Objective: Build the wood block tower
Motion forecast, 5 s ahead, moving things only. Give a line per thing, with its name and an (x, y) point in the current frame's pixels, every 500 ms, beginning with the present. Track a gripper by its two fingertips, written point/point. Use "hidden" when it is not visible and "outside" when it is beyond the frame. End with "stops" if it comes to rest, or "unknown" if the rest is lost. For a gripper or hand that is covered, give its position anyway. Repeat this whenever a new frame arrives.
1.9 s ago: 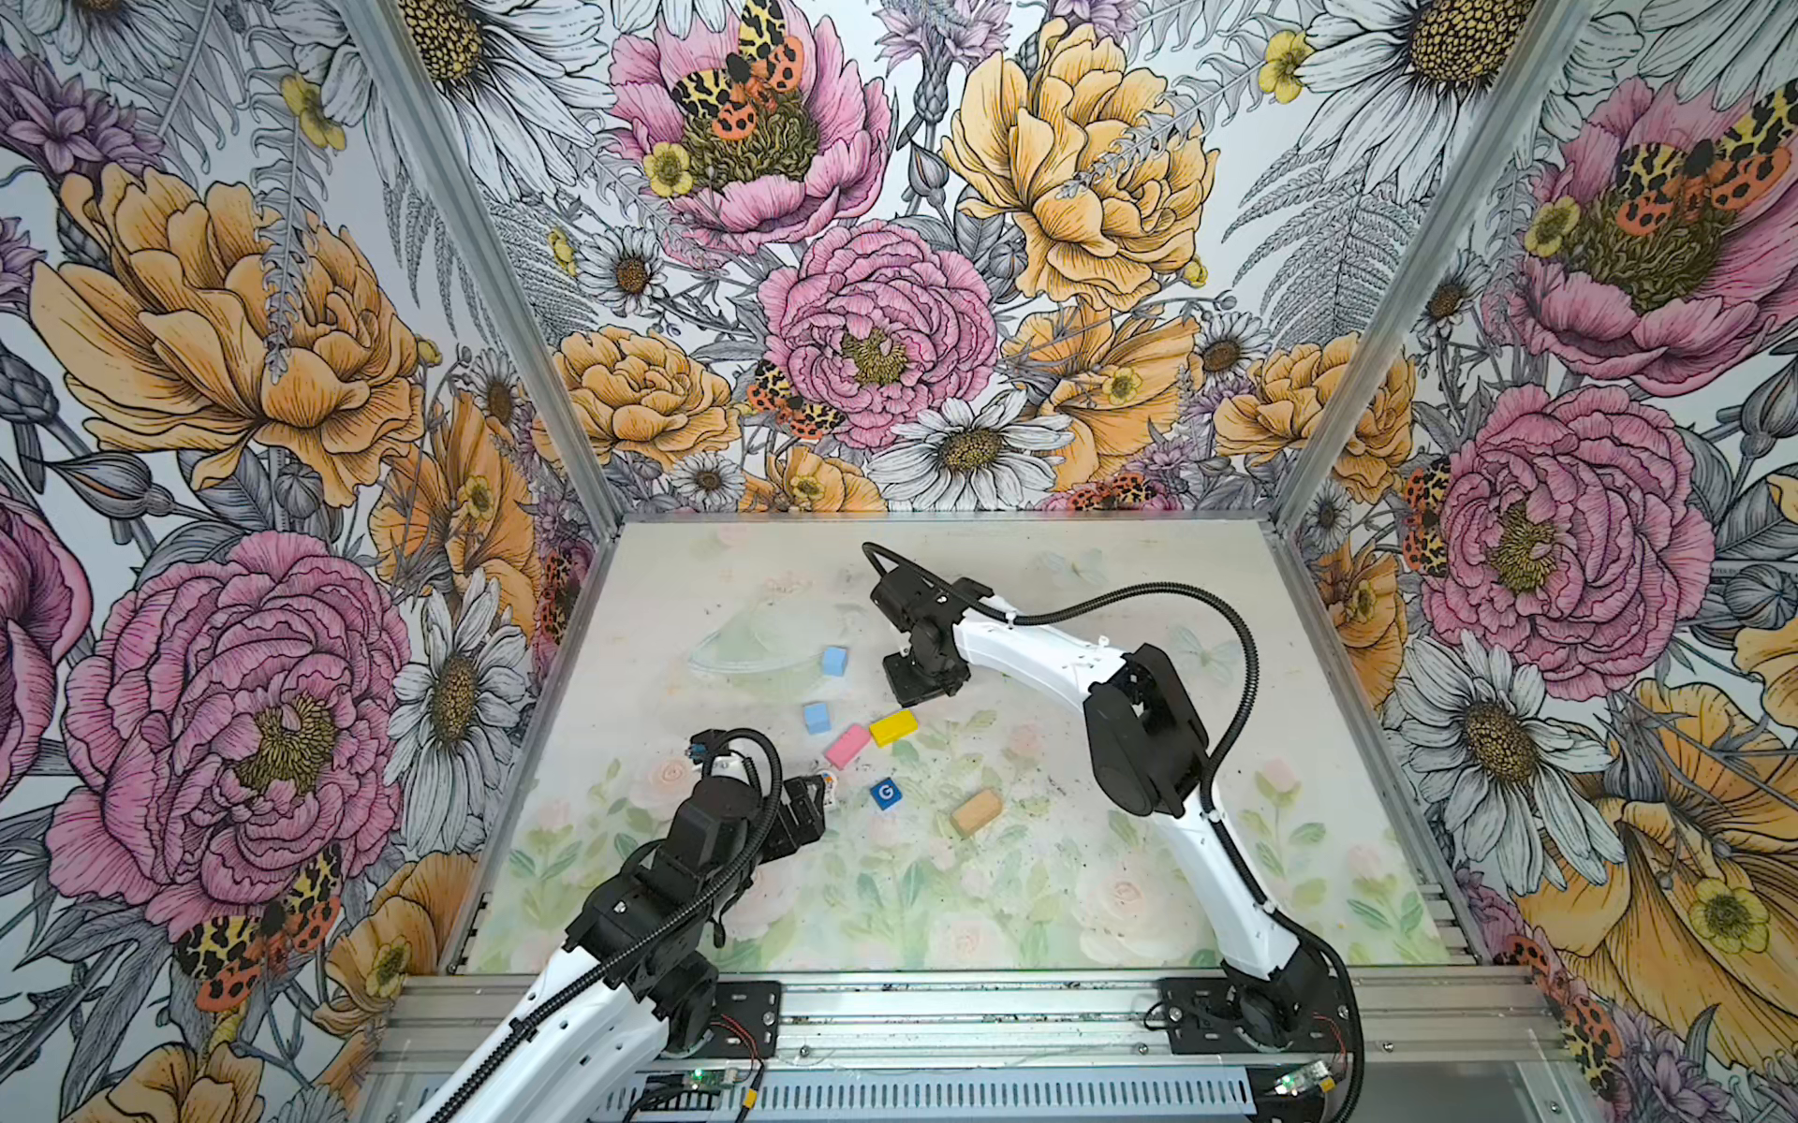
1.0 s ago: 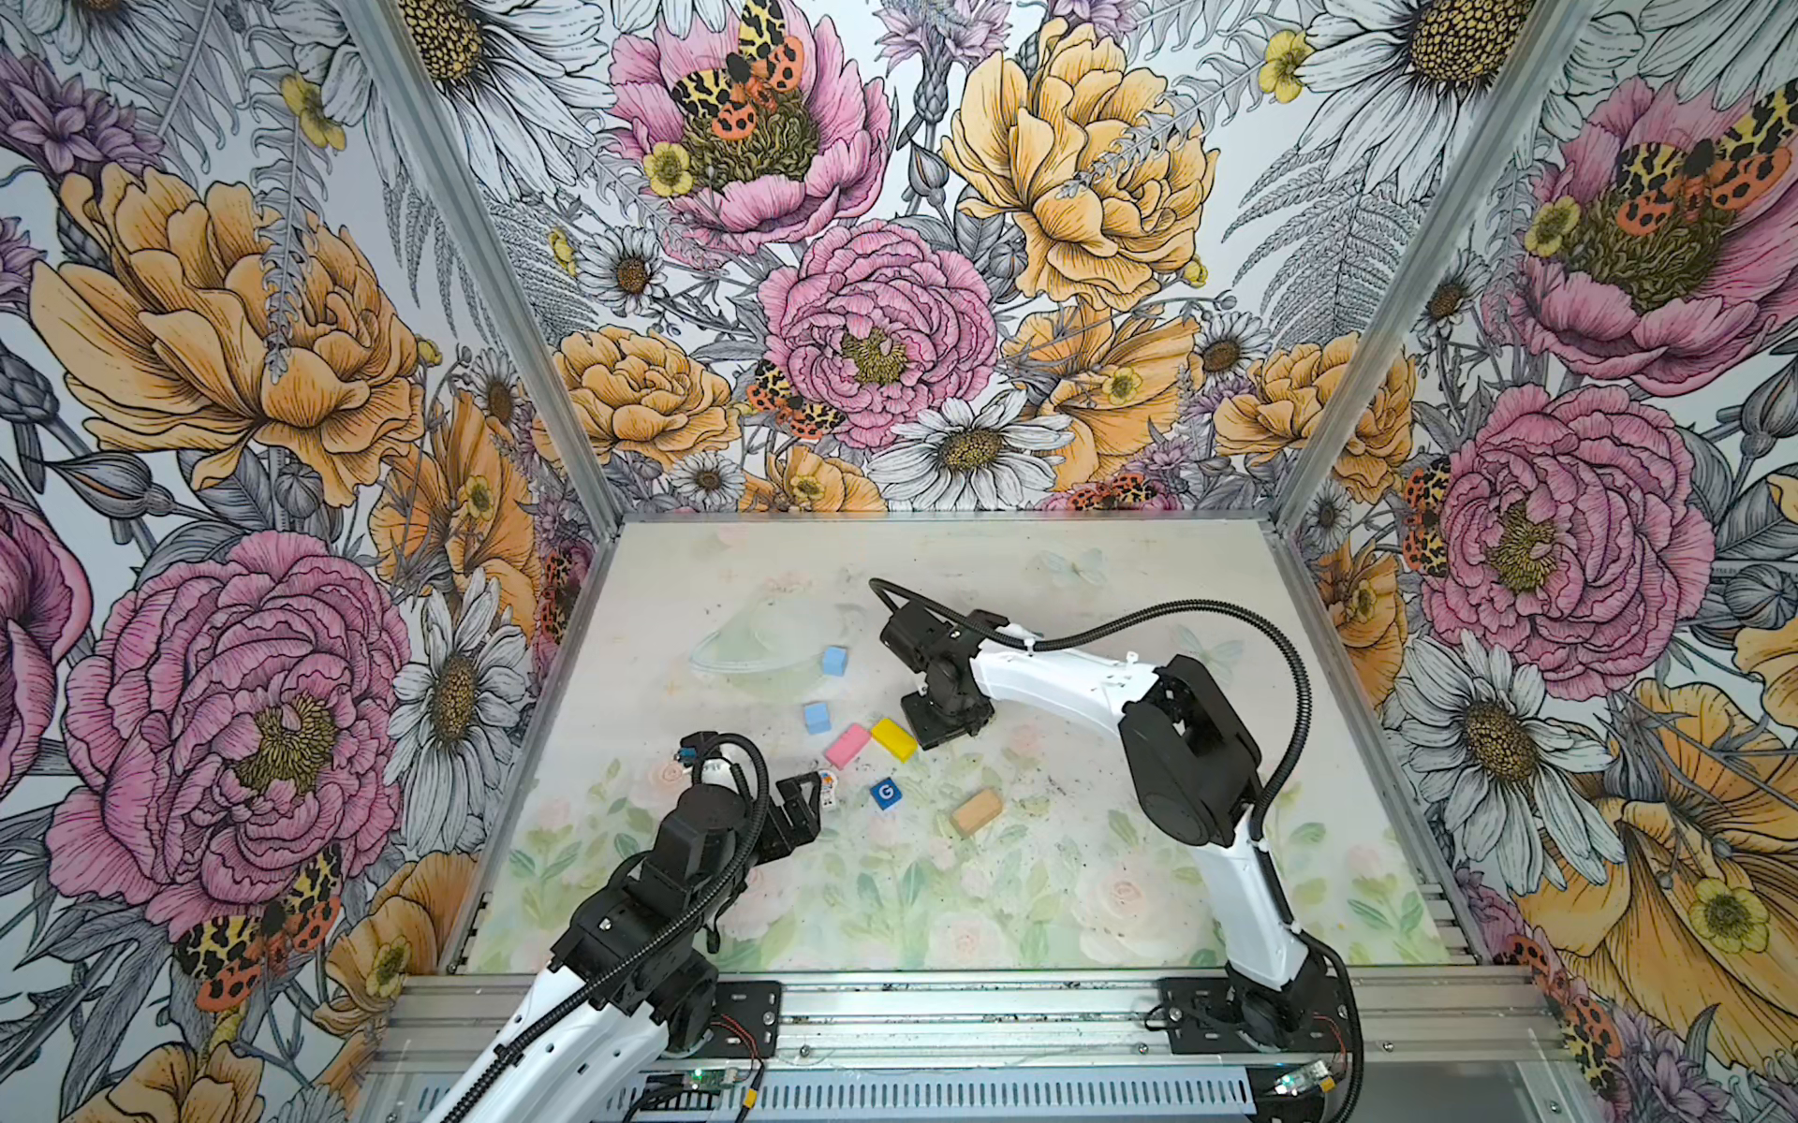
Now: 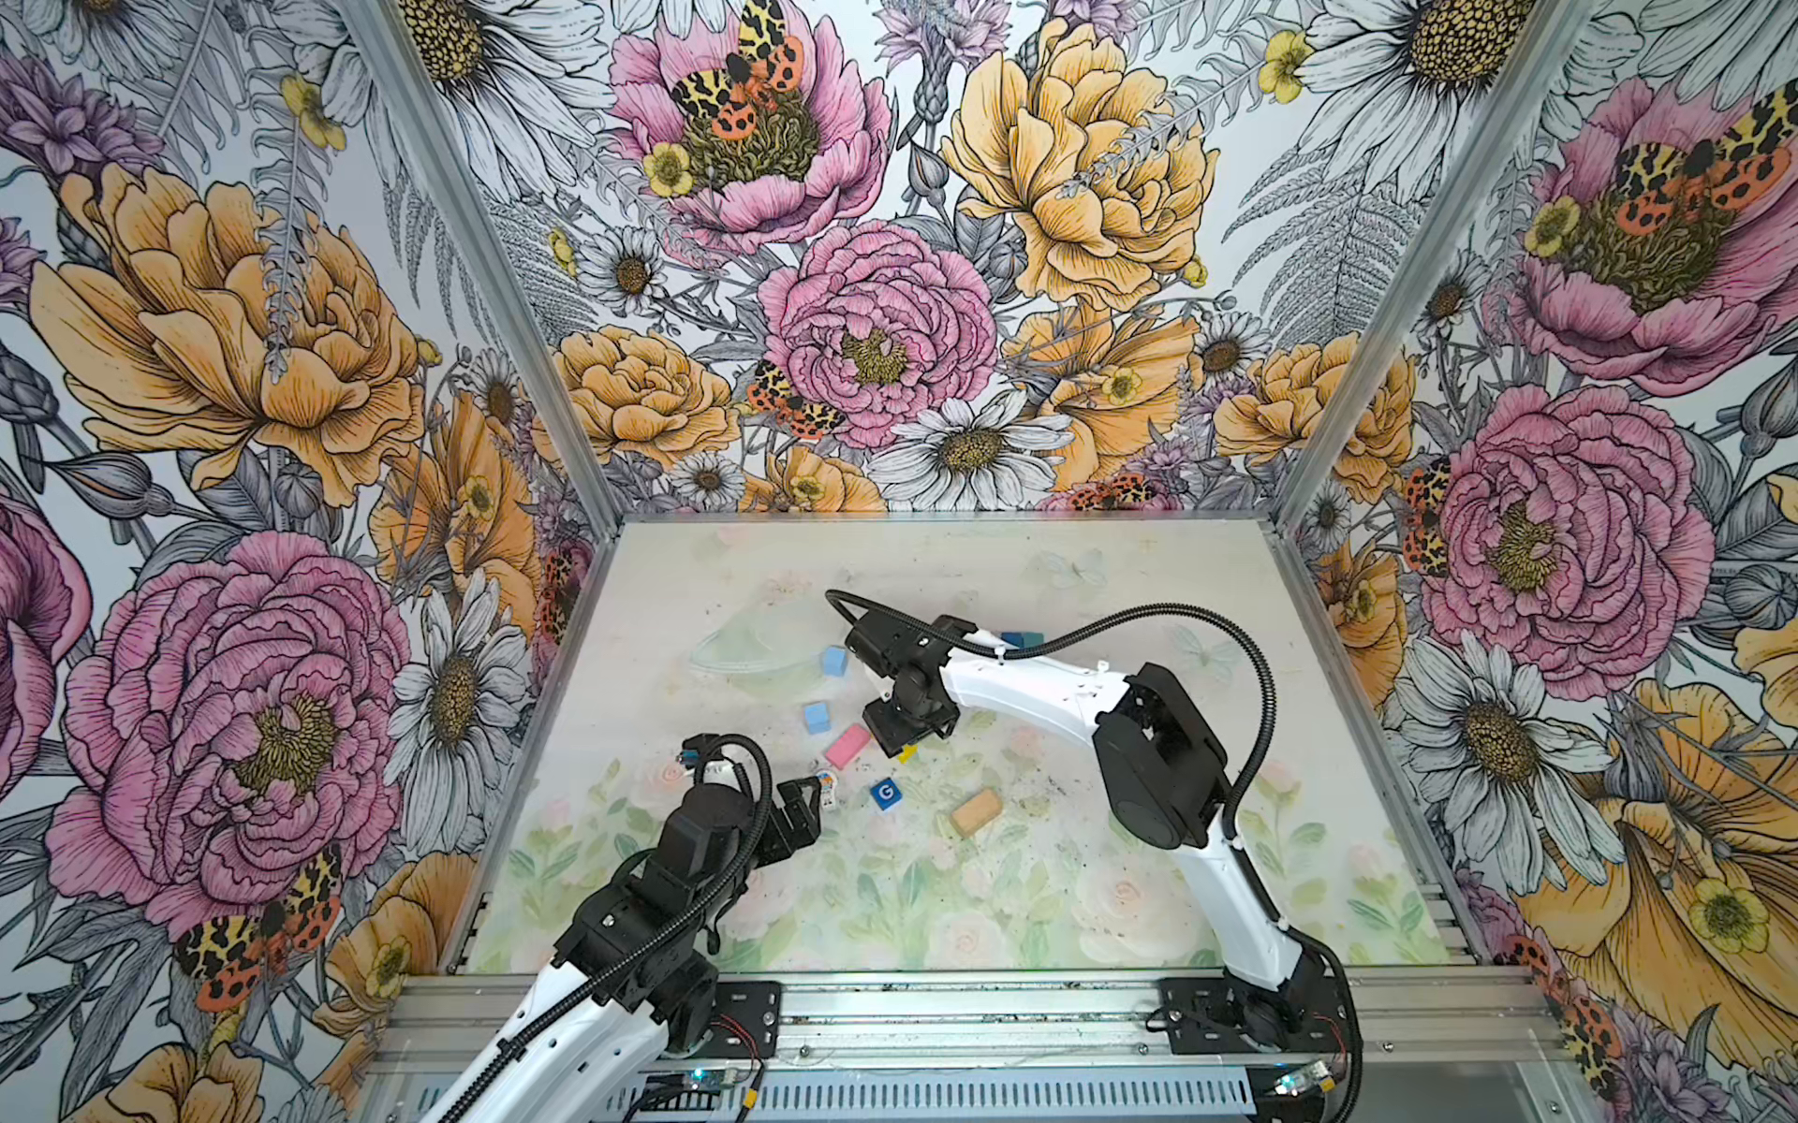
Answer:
yellow block: (893, 738) (893, 738) (896, 736) (950, 692) (1004, 649) stops
left gripper: (818, 778)/(820, 820) (818, 778)/(820, 823) (818, 778)/(820, 823) (843, 733)/(846, 777) (869, 688)/(871, 731) (877, 678)/(878, 722) stops
right gripper: (891, 752)/(933, 730) (891, 755)/(930, 733) (891, 750)/(913, 733) (940, 702)/(967, 693) (990, 655)/(1020, 654) stops

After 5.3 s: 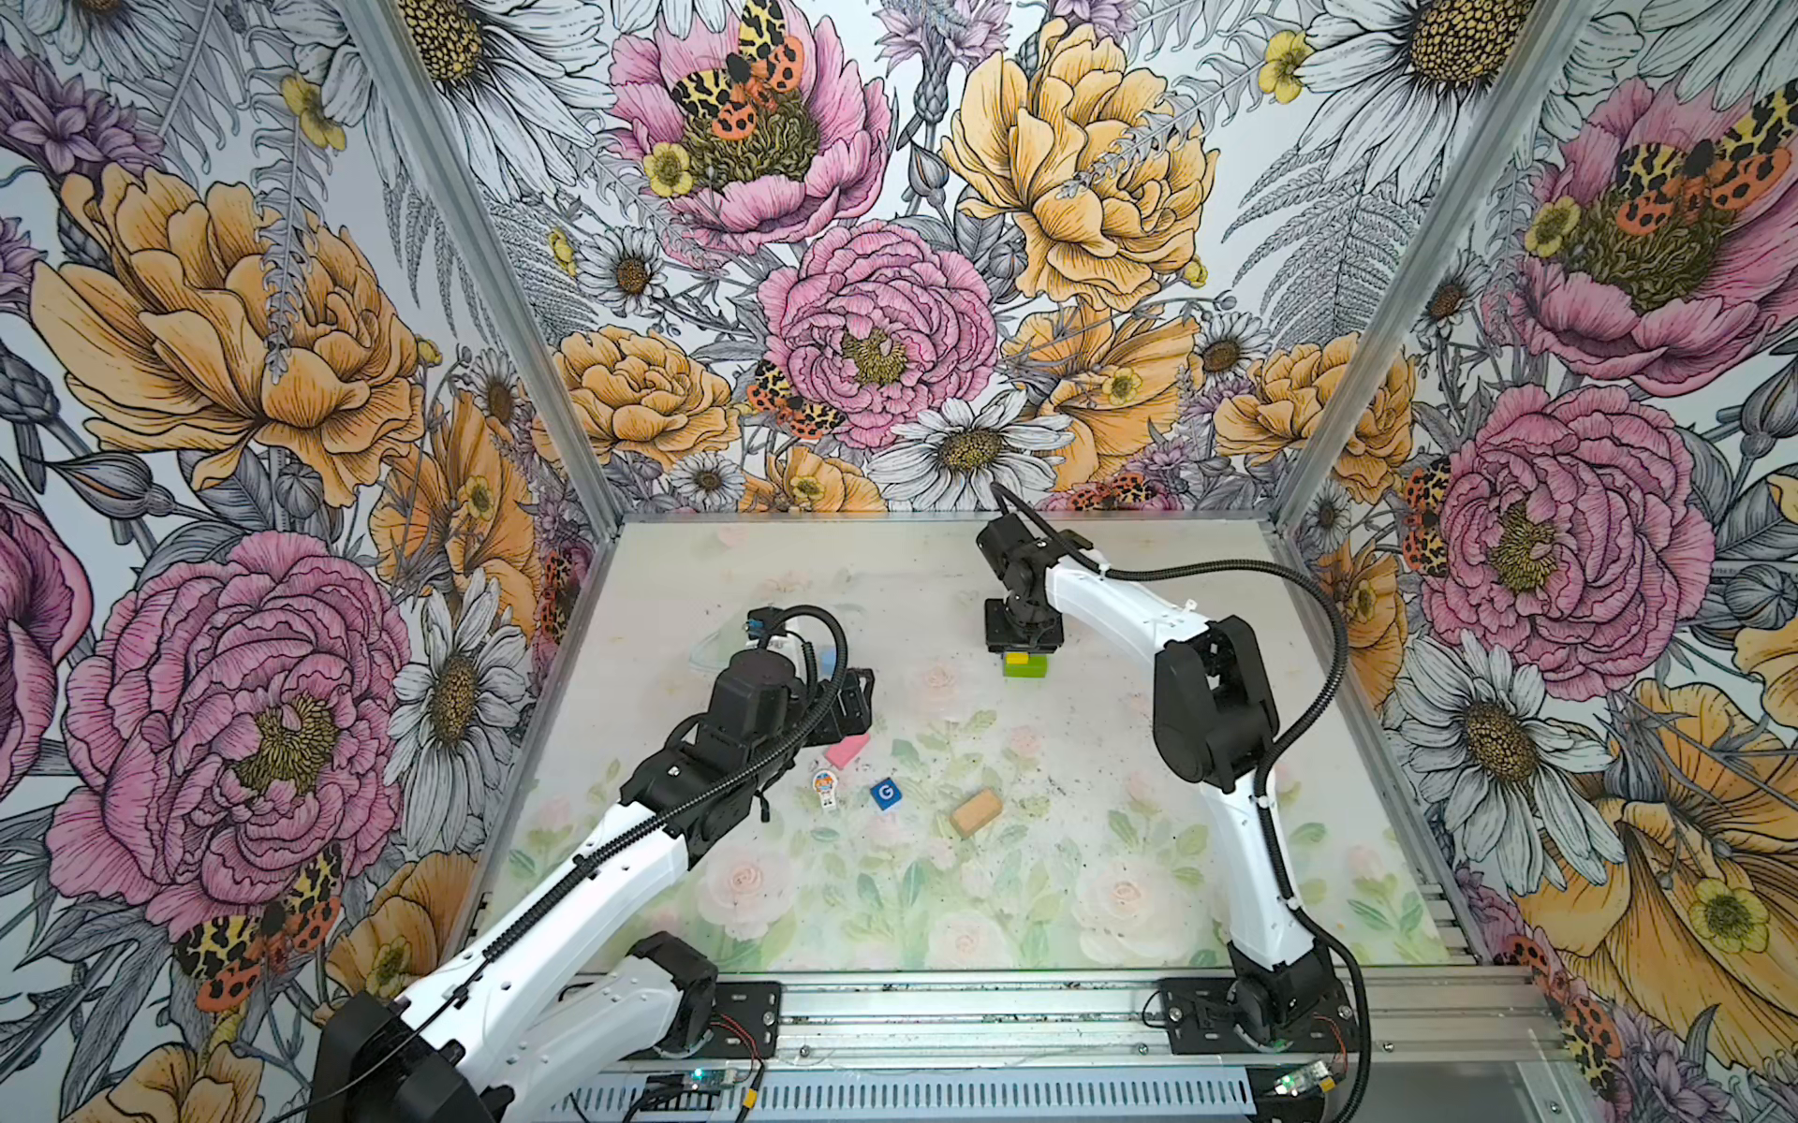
left gripper: (868, 668)/(868, 716) (867, 669)/(866, 717) (863, 673)/(860, 721) (852, 693)/(850, 740) (833, 733)/(833, 781) (824, 759)/(820, 810) (826, 764)/(821, 817) (829, 766)/(827, 814) (837, 757)/(847, 784) (837, 750)/(864, 751) (837, 756)/(864, 748)
right gripper: (1000, 649)/(1031, 649) (998, 650)/(1036, 650) (994, 648)/(1043, 648) (974, 658)/(1028, 657) (922, 697)/(983, 694) (861, 739)/(922, 741) (844, 733)/(902, 741) (872, 731)/(930, 738) (973, 693)/(1020, 704) (1023, 696)/(1047, 711) (1033, 700)/(1057, 719)

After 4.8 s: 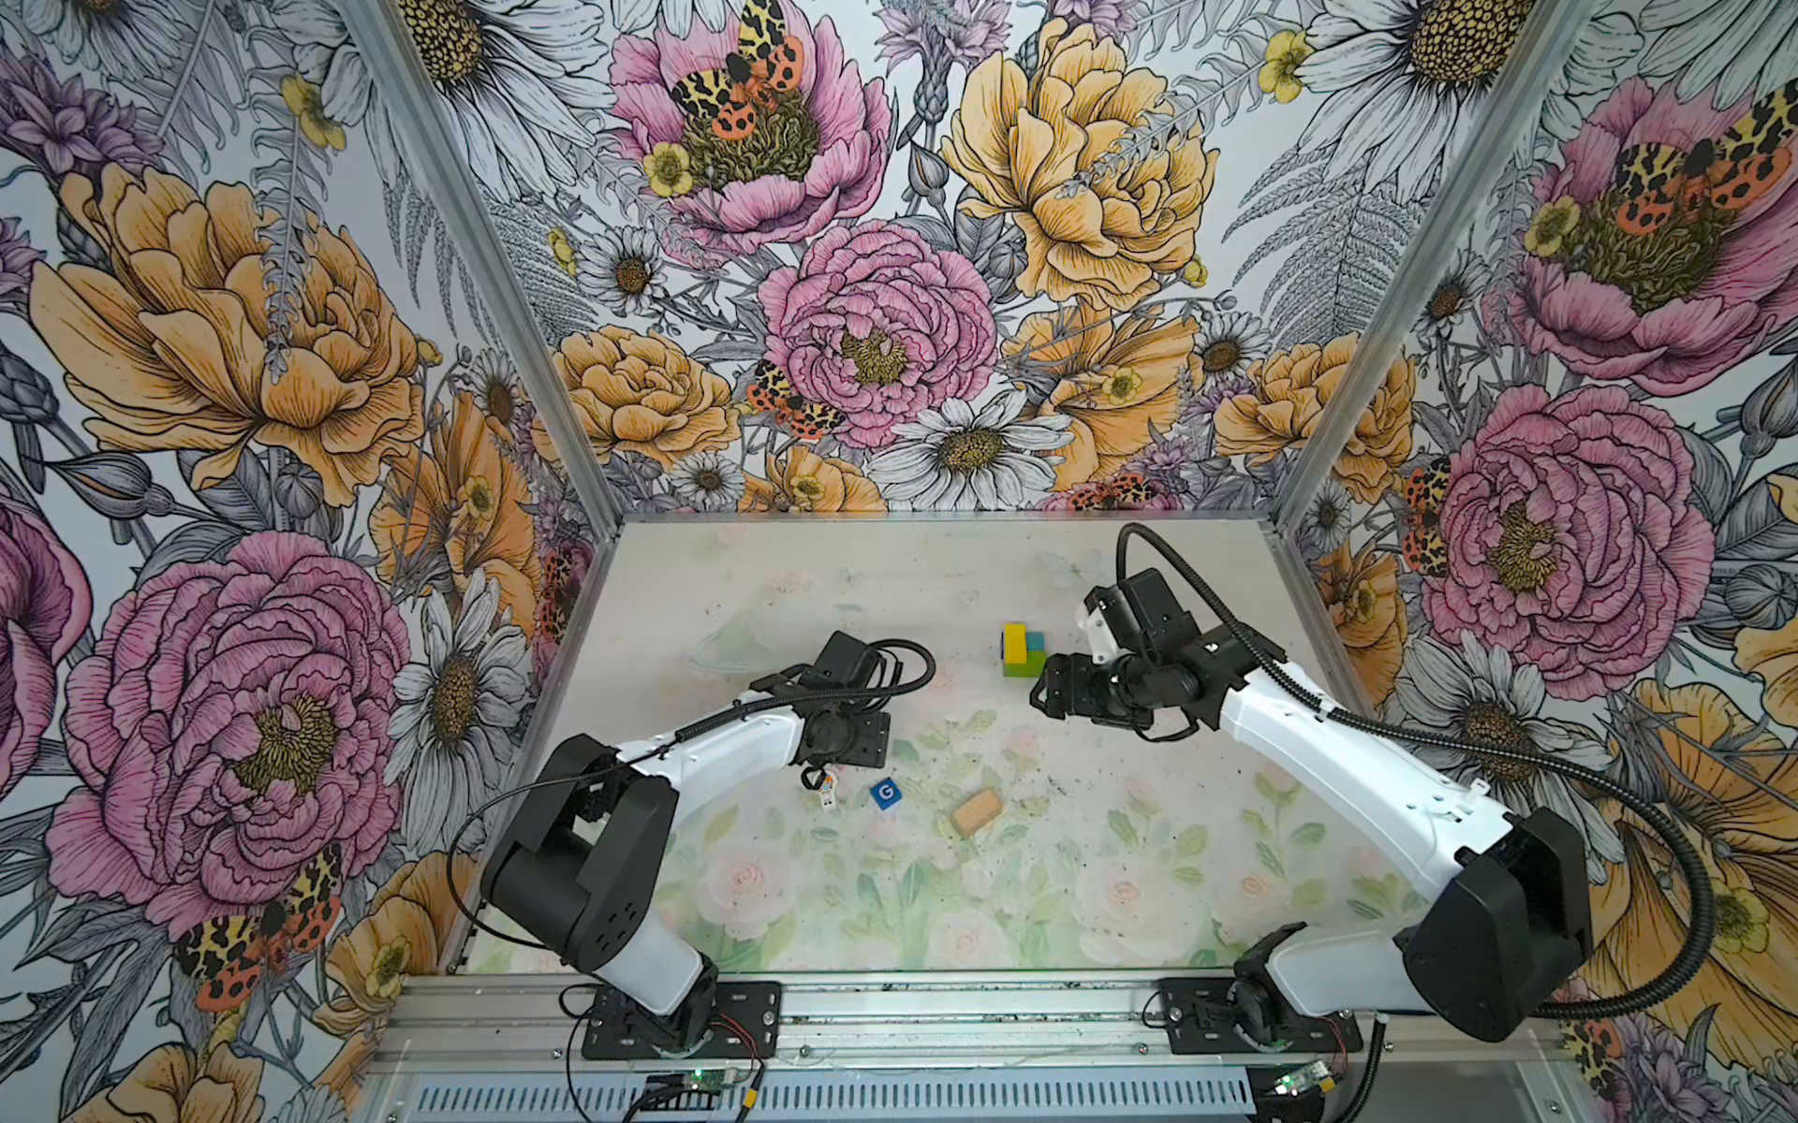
left gripper: (837, 755)/(865, 750) (837, 758)/(863, 747) (857, 750)/(882, 744) (922, 738)/(950, 737) (948, 736)/(977, 736) (963, 736)/(993, 736) (958, 737)/(979, 751) (924, 740)/(920, 790) (890, 753)/(876, 821) (871, 764)/(857, 836) (866, 765)/(852, 838)
right gripper: (1031, 696)/(1053, 716) (1037, 705)/(1062, 724) (1045, 713)/(1070, 736) (1066, 727)/(1094, 752) (1083, 737)/(1111, 766) (1098, 747)/(1126, 778) (1096, 750)/(1122, 780) (1070, 744)/(1091, 764) (1017, 739)/(1059, 751) (979, 738)/(1032, 743) (972, 738)/(1014, 739)

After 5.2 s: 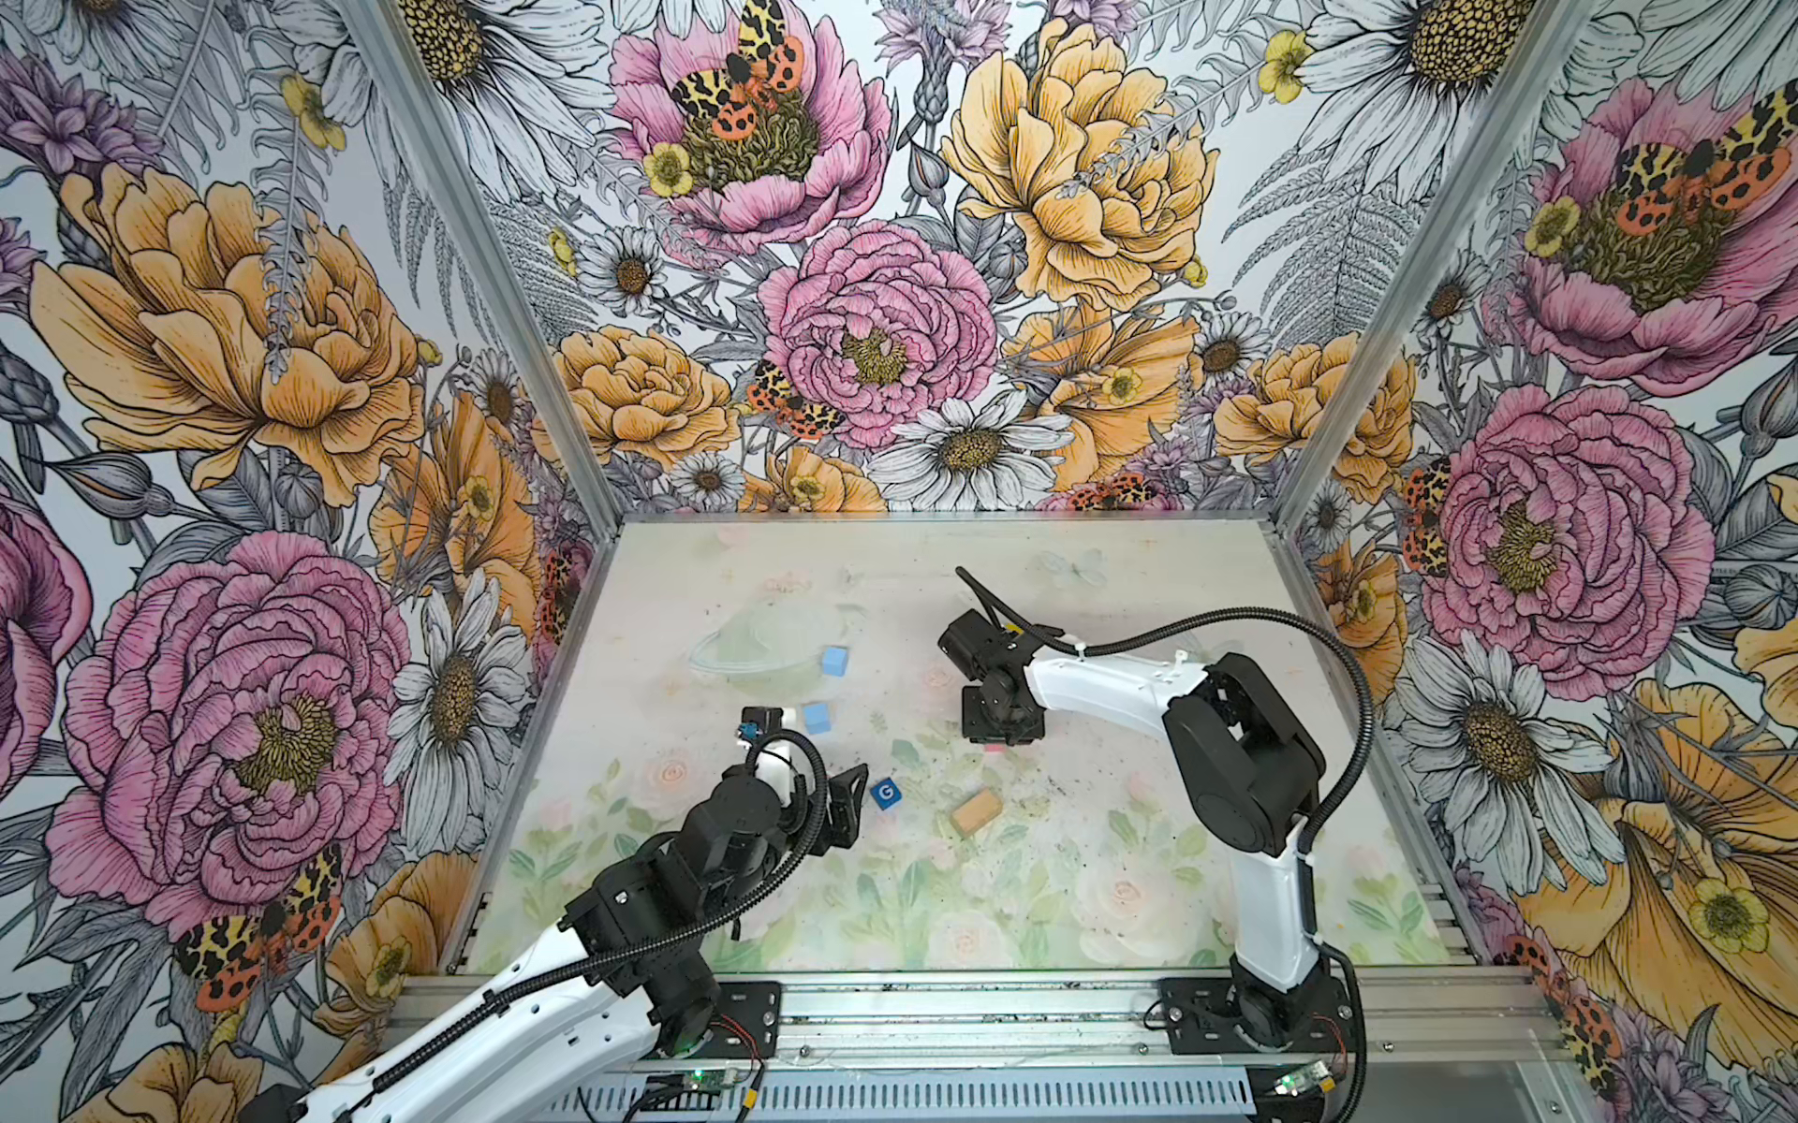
pink block: (989, 730) (992, 722) (1044, 681) (1056, 651) (1047, 647) stops
left gripper: (865, 764)/(851, 837) (865, 764)/(854, 834) (896, 729)/(885, 796) (916, 696)/(907, 758) (917, 687)/(907, 749) (918, 679)/(907, 741) (916, 677)/(907, 738) (919, 677)/(911, 738) (913, 677)/(902, 743) (896, 677)/(883, 746) (880, 677)/(869, 744)
right gripper: (972, 738)/(1008, 738) (975, 730)/(1011, 730) (1028, 686)/(1061, 690) (1042, 654)/(1073, 660) (1034, 648)/(1065, 654) (1028, 643)/(1059, 649) (1027, 642)/(1058, 648) (1022, 638)/(1061, 646) (1004, 642)/(1058, 646) stops

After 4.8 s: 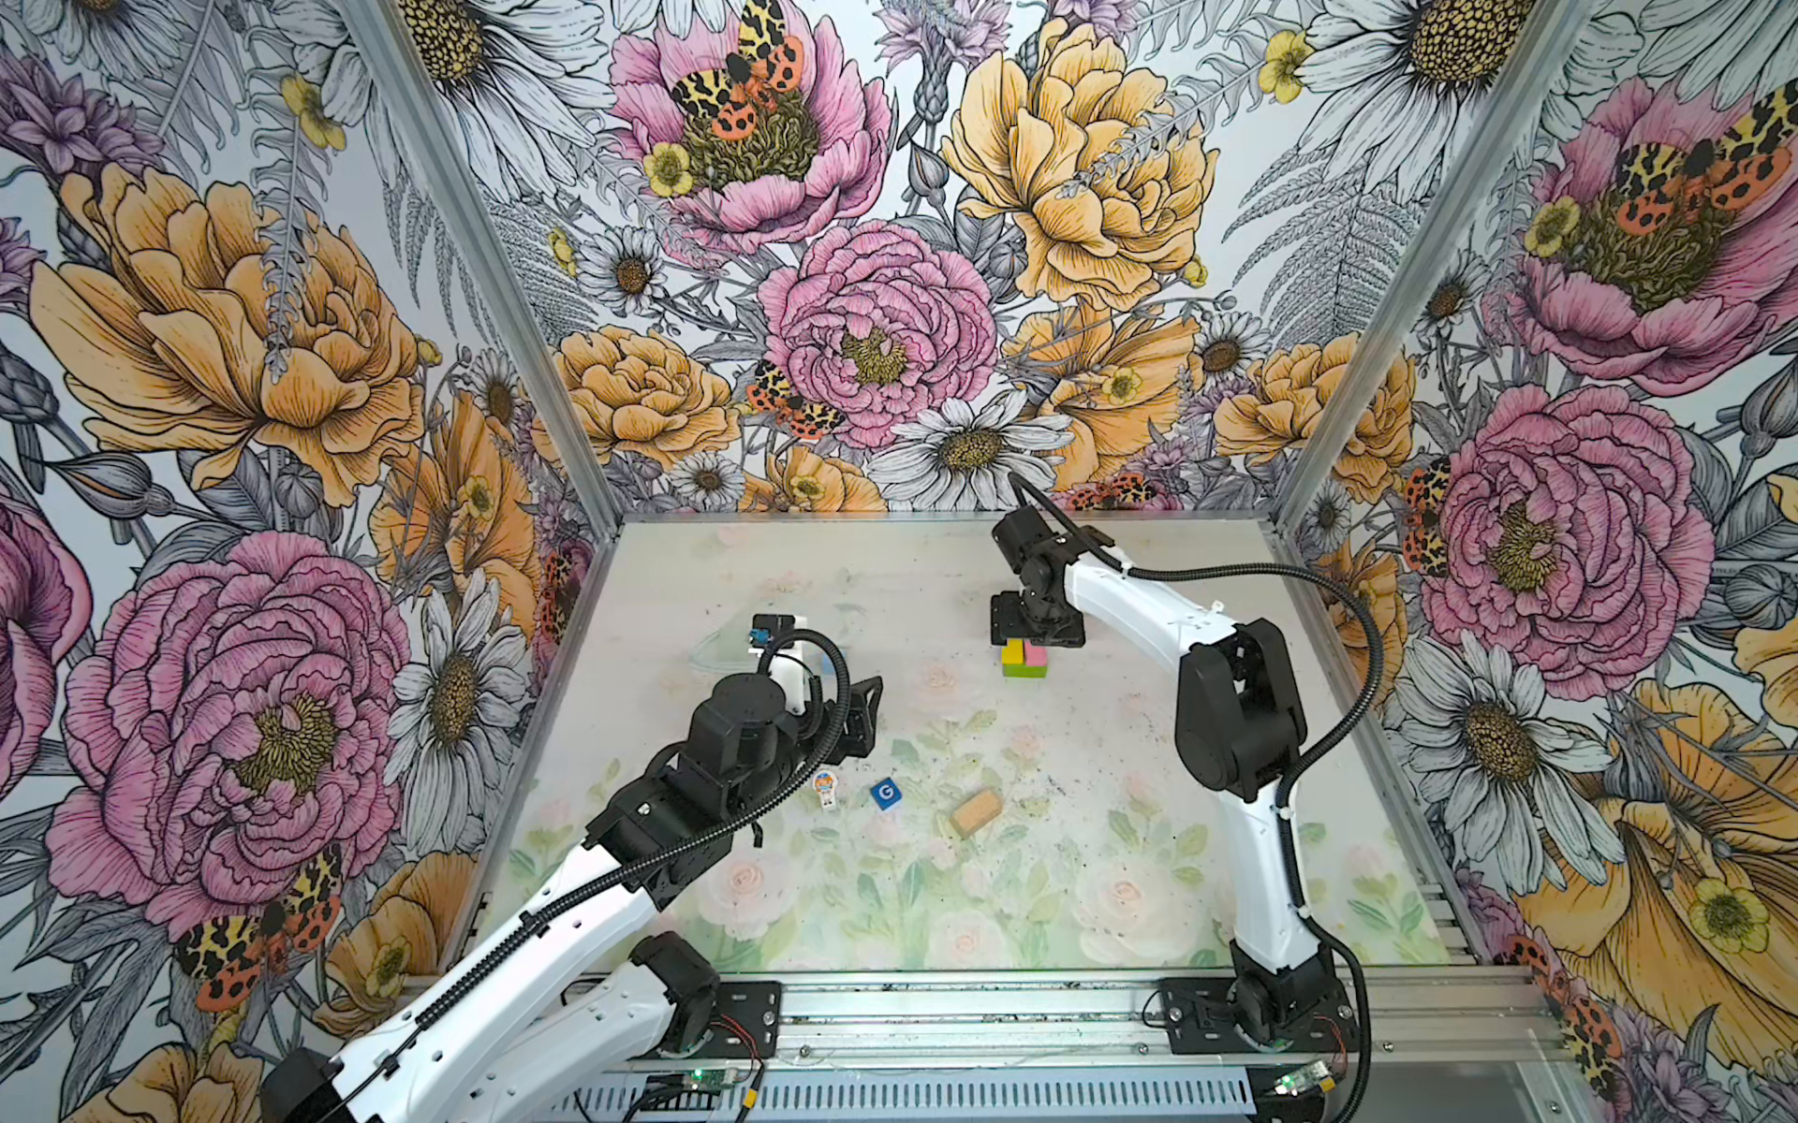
left gripper: (882, 677)/(871, 744) (877, 677)/(865, 744) (877, 677)/(865, 744) (871, 677)/(857, 750) (882, 737)/(863, 809) (893, 797)/(869, 868) (901, 845)/(874, 915) stops
right gripper: (997, 643)/(1056, 646) (997, 646)/(1056, 649) (1000, 646)/(1051, 649) (1008, 618)/(1068, 623) (991, 692)/(1046, 688) (974, 766)/(1023, 754) (960, 828)/(1005, 807) stops

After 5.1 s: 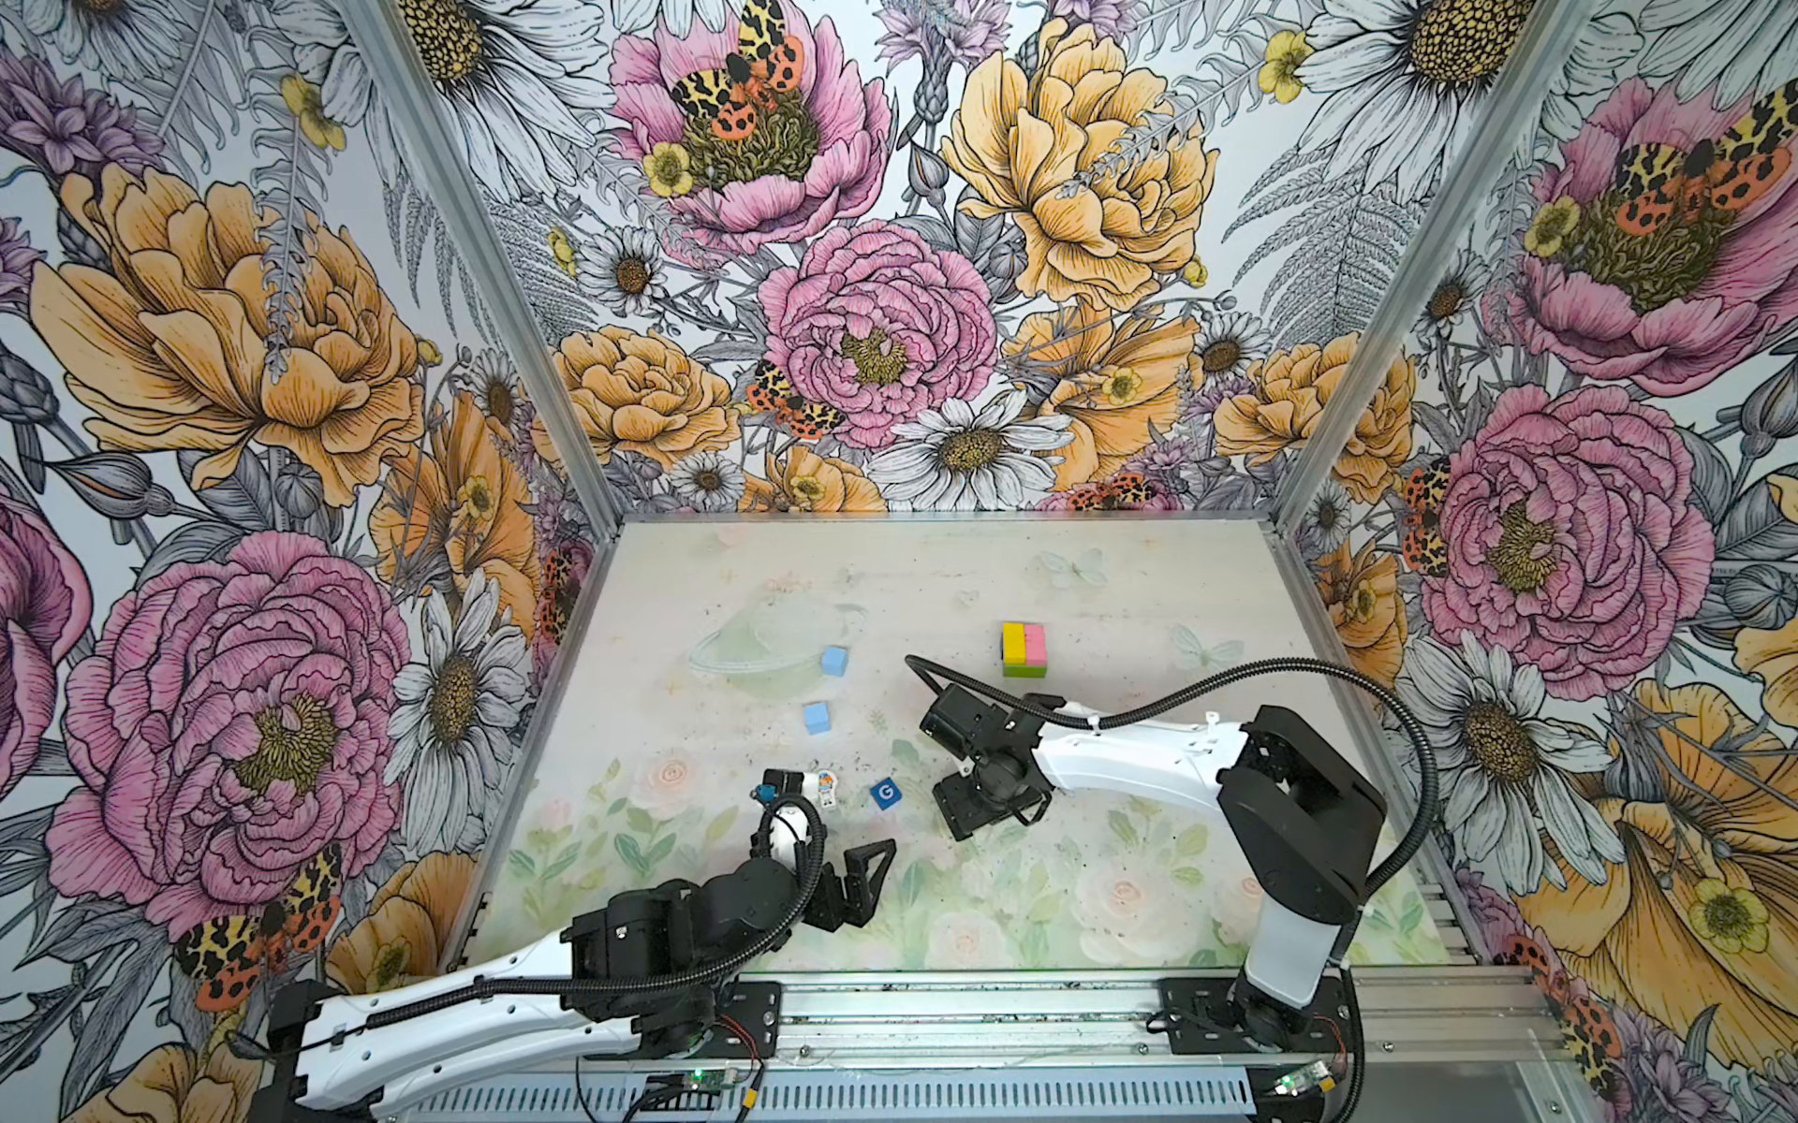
left gripper: (893, 842)/(871, 912) (893, 842)/(871, 912) (894, 842)/(871, 912) (896, 842)/(871, 912) (893, 831)/(868, 904) (877, 766)/(861, 836) (885, 737)/(871, 802) (899, 718)/(885, 777) stops
right gripper: (955, 837)/(997, 809) (955, 837)/(997, 809) (957, 837)/(998, 809) (960, 837)/(1000, 809) (969, 825)/(1008, 800) (1002, 713)/(1053, 707) (1006, 667)/(1059, 665) (1004, 638)/(1055, 637) stops

